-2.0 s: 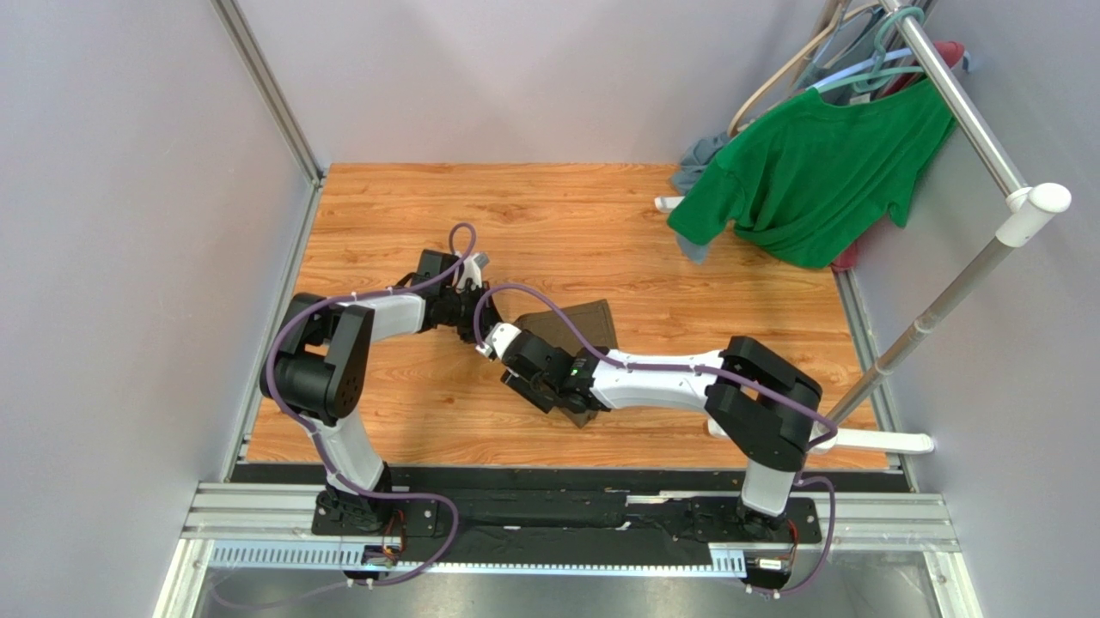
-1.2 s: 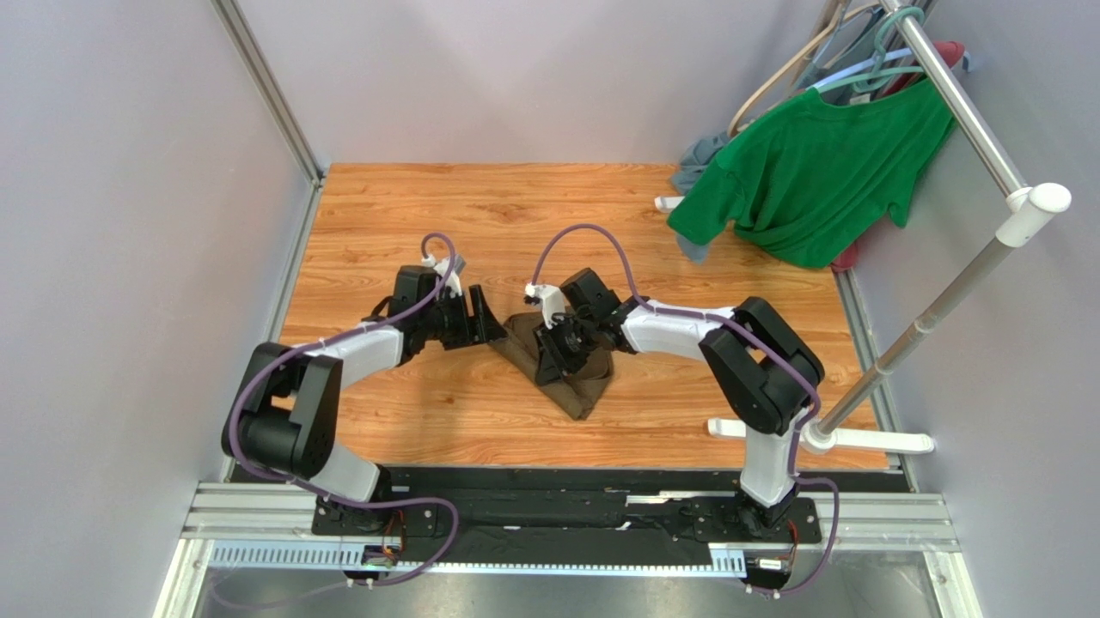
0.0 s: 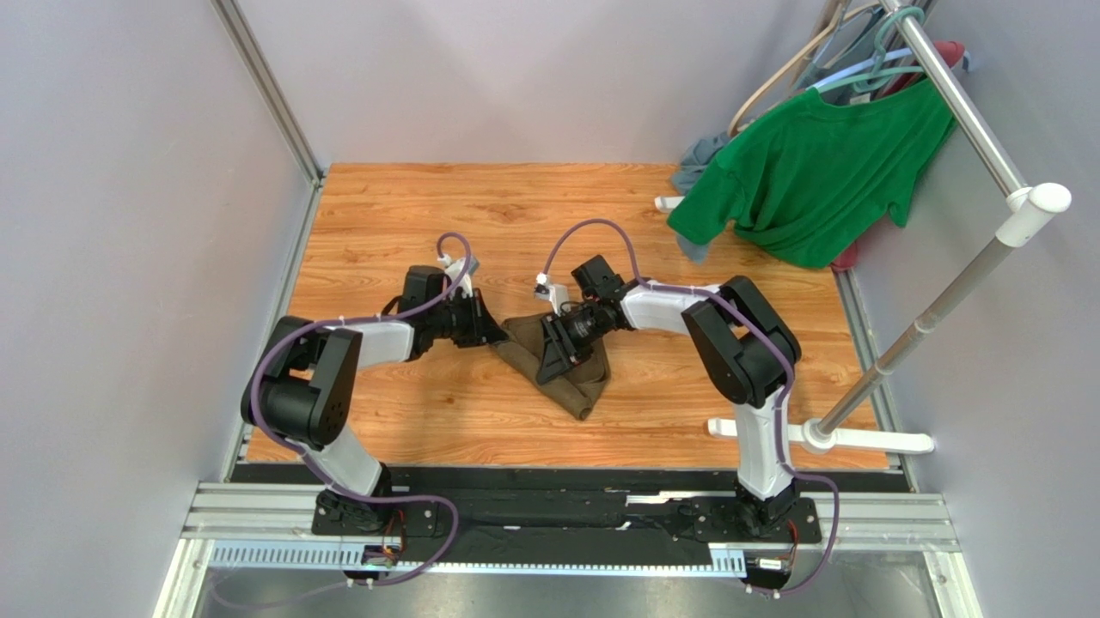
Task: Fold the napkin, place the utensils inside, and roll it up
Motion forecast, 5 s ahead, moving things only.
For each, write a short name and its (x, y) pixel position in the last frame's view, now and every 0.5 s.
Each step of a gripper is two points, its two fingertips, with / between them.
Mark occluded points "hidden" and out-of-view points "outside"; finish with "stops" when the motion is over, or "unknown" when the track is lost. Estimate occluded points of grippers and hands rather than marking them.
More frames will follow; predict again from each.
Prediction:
robot's left gripper: (506, 336)/(506, 336) (510, 333)/(510, 333) (511, 333)/(511, 333) (512, 332)/(512, 332) (512, 332)/(512, 332) (503, 330)/(517, 327) (478, 318)/(503, 315) (491, 330)/(505, 329) (500, 340)/(500, 340) stops
robot's right gripper: (539, 380)/(545, 377) (542, 355)/(557, 341) (540, 383)/(554, 367) (544, 377)/(558, 360) (545, 381)/(559, 365) (551, 376)/(558, 368) (546, 375)/(552, 370) (541, 378)/(546, 374) (540, 381)/(549, 374) (547, 377)/(565, 361) (533, 385)/(549, 364)

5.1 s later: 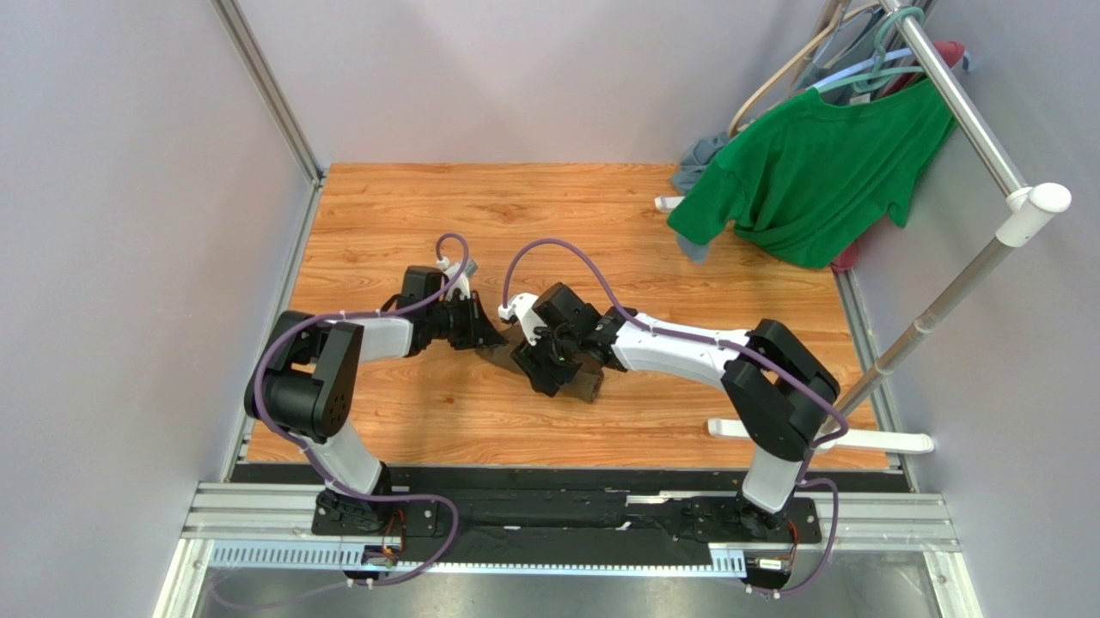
robot's left gripper: (504, 341)/(504, 341) (505, 340)/(505, 340) (492, 328)/(513, 323) (476, 328)/(497, 325) (476, 340)/(496, 337) (491, 341)/(491, 341) (496, 334)/(496, 334) (497, 334)/(497, 334) (499, 334)/(499, 334) (485, 326)/(506, 320) (468, 324)/(492, 319)
robot's right gripper: (536, 388)/(551, 367) (538, 387)/(552, 368) (543, 376)/(549, 369) (537, 381)/(541, 377) (537, 380)/(541, 378) (533, 381)/(543, 376) (534, 363)/(553, 345) (526, 375)/(540, 354) (532, 373)/(543, 356) (537, 364)/(542, 357) (539, 373)/(543, 368)

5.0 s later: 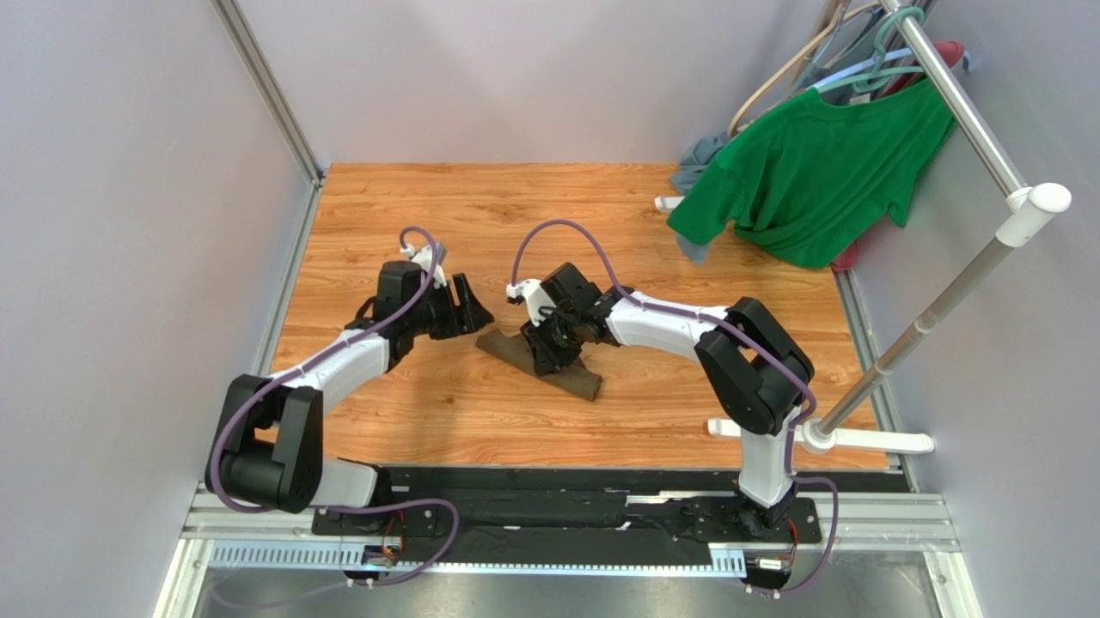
robot's left gripper: (467, 322)/(492, 317) (480, 330)/(501, 328) (497, 332)/(497, 332) (500, 328)/(500, 328) (500, 329)/(500, 329) (500, 329)/(501, 329) (477, 316)/(498, 312) (484, 326)/(498, 323) (495, 333)/(495, 333) stops
robot's right gripper: (539, 372)/(543, 367) (539, 371)/(543, 369) (532, 373)/(541, 369) (537, 354)/(554, 341) (527, 371)/(542, 351) (539, 375)/(546, 365) (538, 372)/(543, 366) (529, 375)/(533, 372) (529, 373)/(543, 364) (517, 363)/(534, 342) (523, 378)/(536, 356)

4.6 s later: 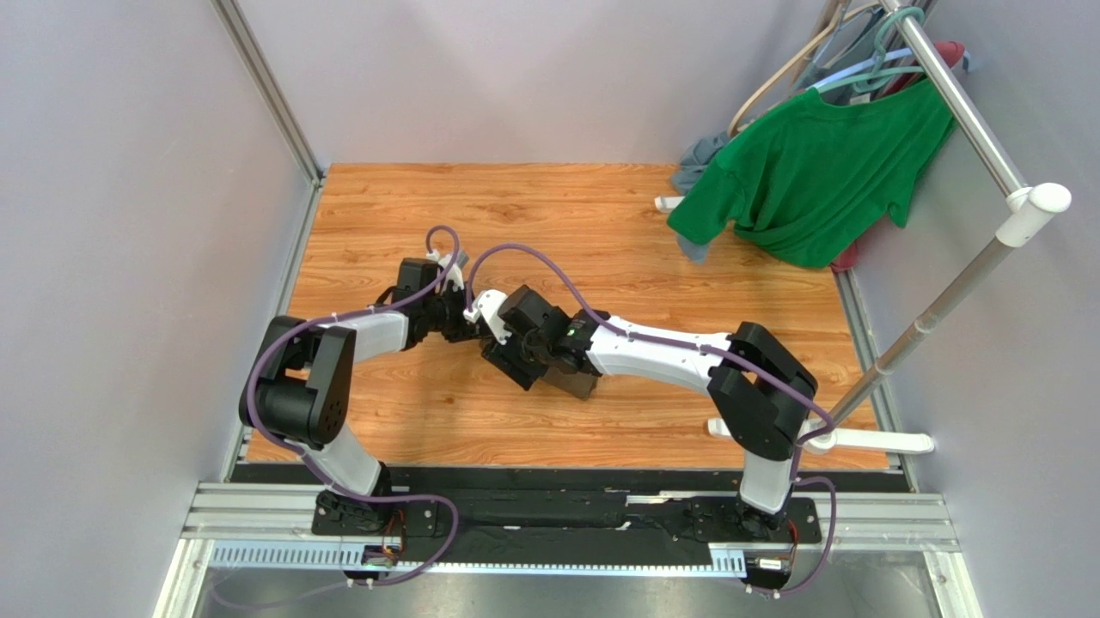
robot's left gripper: (497, 332)/(497, 332) (497, 332)/(497, 332) (484, 328)/(504, 324) (475, 324)/(498, 320) (489, 329)/(504, 326) (501, 331)/(501, 331) (503, 328)/(503, 328) (503, 328)/(503, 328) (503, 328)/(503, 328) (486, 317)/(504, 312) (489, 321)/(507, 317)
robot's right gripper: (515, 373)/(530, 350) (524, 377)/(537, 357) (531, 361)/(536, 354) (532, 362)/(536, 358) (528, 366)/(532, 363) (527, 366)/(538, 361) (516, 351)/(532, 334) (523, 365)/(538, 344) (527, 369)/(540, 349) (533, 359)/(542, 349) (528, 358)/(535, 352)

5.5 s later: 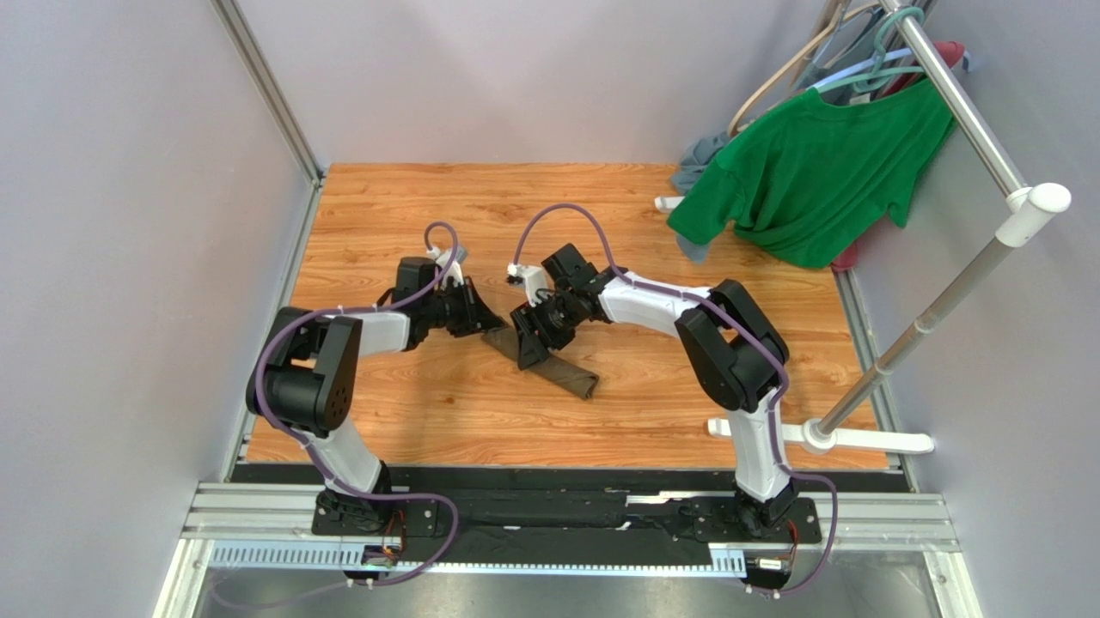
brown cloth napkin: (540, 360) (541, 360) (541, 358) (540, 355) (538, 348) (536, 348) (533, 350) (534, 346) (531, 330) (525, 327) (521, 326)
robot's left gripper: (503, 324)/(503, 324) (505, 321)/(505, 321) (506, 320)/(506, 320) (503, 321)/(508, 319) (481, 304)/(502, 297) (487, 311)/(503, 305) (496, 313)/(496, 313) (493, 316)/(493, 316) (480, 306)/(480, 306) (477, 301)/(477, 301) (471, 300)/(471, 300)
robot's right gripper: (522, 366)/(537, 354) (524, 366)/(545, 343) (529, 371)/(546, 344) (534, 365)/(543, 349) (532, 356)/(540, 346) (526, 357)/(534, 349) (526, 357)/(536, 346) (531, 353)/(551, 335) (558, 309)/(586, 294) (567, 325)/(596, 311) (575, 331)/(605, 320)

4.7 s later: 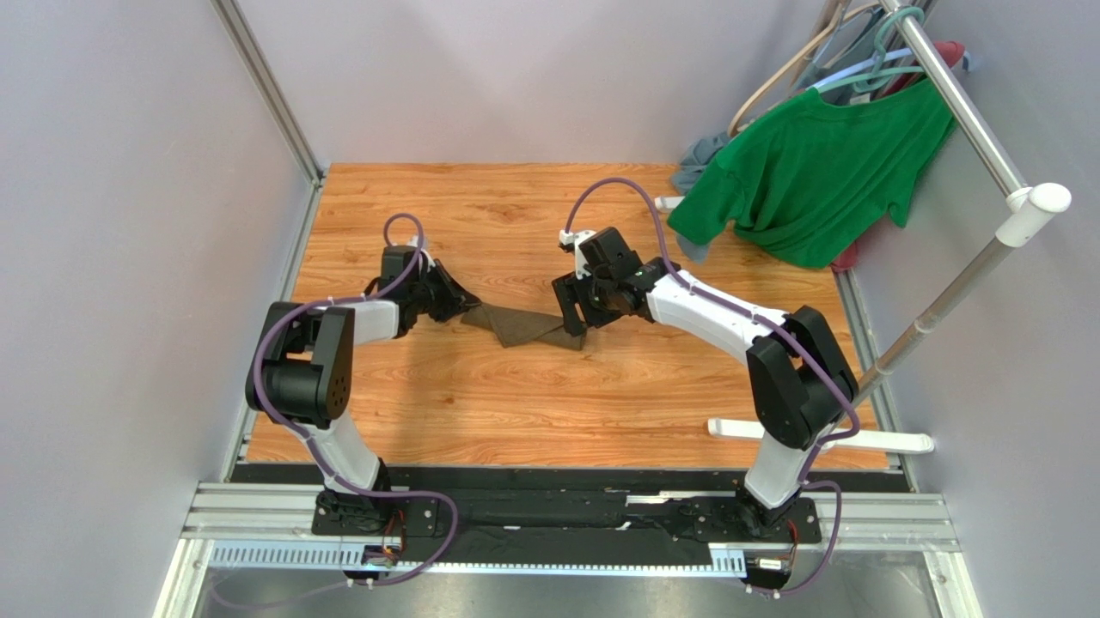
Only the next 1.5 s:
robot's left gripper: (477, 300)/(477, 300) (463, 307)/(475, 297) (410, 281)/(445, 259) (379, 270)/(425, 265)
robot's right gripper: (568, 328)/(597, 315) (580, 328)/(611, 316) (615, 313)/(650, 306) (669, 315)/(709, 312)

